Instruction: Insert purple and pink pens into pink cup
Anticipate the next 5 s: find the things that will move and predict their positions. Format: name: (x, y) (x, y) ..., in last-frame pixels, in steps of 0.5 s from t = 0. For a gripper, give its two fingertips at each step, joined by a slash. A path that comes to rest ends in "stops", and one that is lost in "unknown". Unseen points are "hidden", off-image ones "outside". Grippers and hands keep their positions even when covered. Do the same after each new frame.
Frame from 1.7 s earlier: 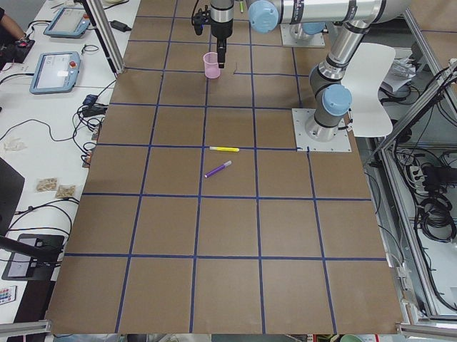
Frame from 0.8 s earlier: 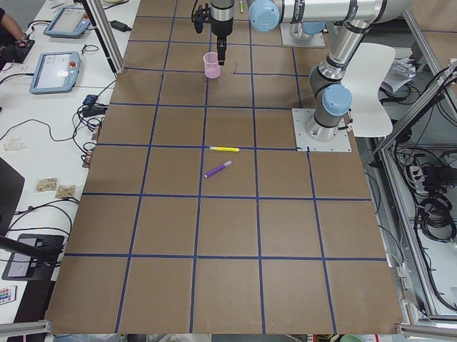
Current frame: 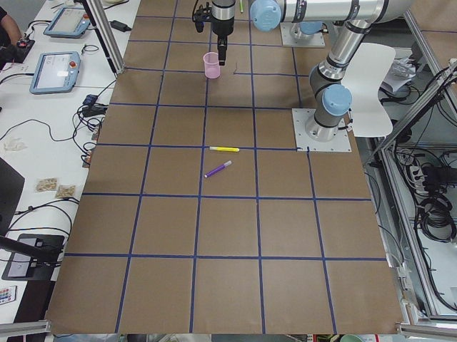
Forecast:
pink pen: hidden hidden hidden (220, 8) (220, 8) (220, 8) (219, 6) (218, 4) (217, 1) (206, 0) (196, 10)
robot's left gripper: (222, 66)/(222, 50) (221, 73)/(220, 58) (222, 98)/(217, 82) (220, 128)/(212, 111) (215, 159)/(208, 142) (213, 170)/(206, 153) (213, 174)/(205, 158) (213, 177)/(205, 161) (213, 179)/(205, 163) (213, 180)/(205, 165) (212, 180)/(206, 168)
robot's right gripper: outside outside outside (222, 5)/outside (227, 12)/(228, 4) (226, 13)/(228, 6) (226, 14)/(227, 8) (226, 12)/(226, 10) (224, 5)/(224, 4) (213, 4)/(213, 2) (197, 12)/(198, 10)

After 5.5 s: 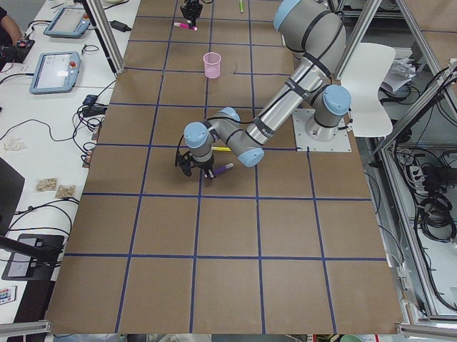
purple pen: (219, 170) (212, 161) (205, 151) (195, 130) (184, 107) (179, 93) (179, 84) (183, 72) (187, 59) (192, 52) (198, 51)
pink pen: (185, 26) (197, 38) (210, 50) hidden hidden hidden hidden hidden hidden (213, 65) (213, 65)
robot's left gripper: (211, 176)/(209, 173) (208, 173)/(206, 170) (197, 159)/(196, 156) (179, 126)/(178, 123) (171, 103)/(171, 100) (168, 91)/(168, 88) (168, 84)/(168, 82) (169, 73)/(168, 70) (176, 58)/(175, 55) (184, 50)/(184, 48) (191, 49)/(190, 47)
robot's right gripper: (192, 31)/(194, 30) (201, 42)/(204, 42) (213, 52)/(216, 51) (218, 56)/(221, 56) (215, 56)/(218, 55) (216, 56)/(219, 56) (208, 53)/(220, 53) (196, 40)/(209, 39) (192, 16)/(202, 11) outside outside

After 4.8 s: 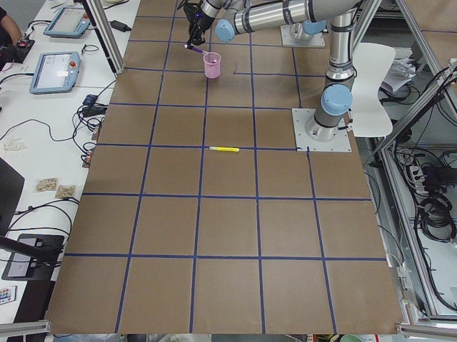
purple pen: (197, 50) (201, 53) (205, 56) (207, 56) (208, 57) (209, 59) stops
robot's left gripper: (189, 50)/(188, 48) (193, 51)/(192, 49) (198, 56)/(197, 54) (200, 57)/(199, 55) (200, 57)/(199, 55) (201, 59)/(200, 56) (203, 58)/(199, 49) (202, 56)/(197, 44) (196, 58)/(193, 46) (201, 65)/(201, 52) (206, 70)/(207, 56)

